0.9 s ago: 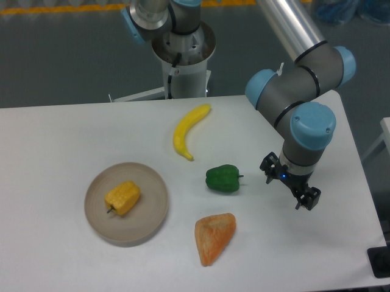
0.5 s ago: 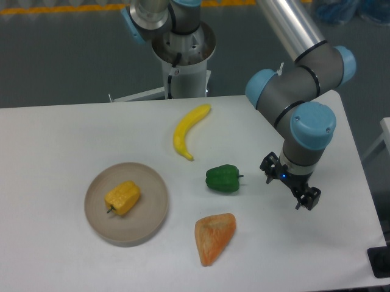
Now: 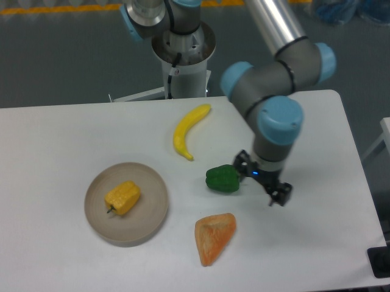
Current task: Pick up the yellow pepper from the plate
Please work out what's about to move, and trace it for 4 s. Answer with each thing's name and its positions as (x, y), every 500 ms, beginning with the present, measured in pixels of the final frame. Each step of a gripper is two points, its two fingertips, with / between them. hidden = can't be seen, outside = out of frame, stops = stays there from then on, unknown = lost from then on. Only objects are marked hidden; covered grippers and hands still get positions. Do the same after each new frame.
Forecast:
yellow bell pepper: (122, 198) (122, 198) (122, 198) (122, 198) (122, 199) (134, 197) (168, 196) (210, 197) (251, 198)
gripper: (273, 202)/(245, 180) (206, 196)/(179, 175) (151, 190)/(125, 171) (140, 200)/(115, 181) (133, 207)/(111, 191) (123, 196)/(123, 196) (201, 194)/(201, 194) (254, 185)/(254, 185) (266, 195)/(266, 195)

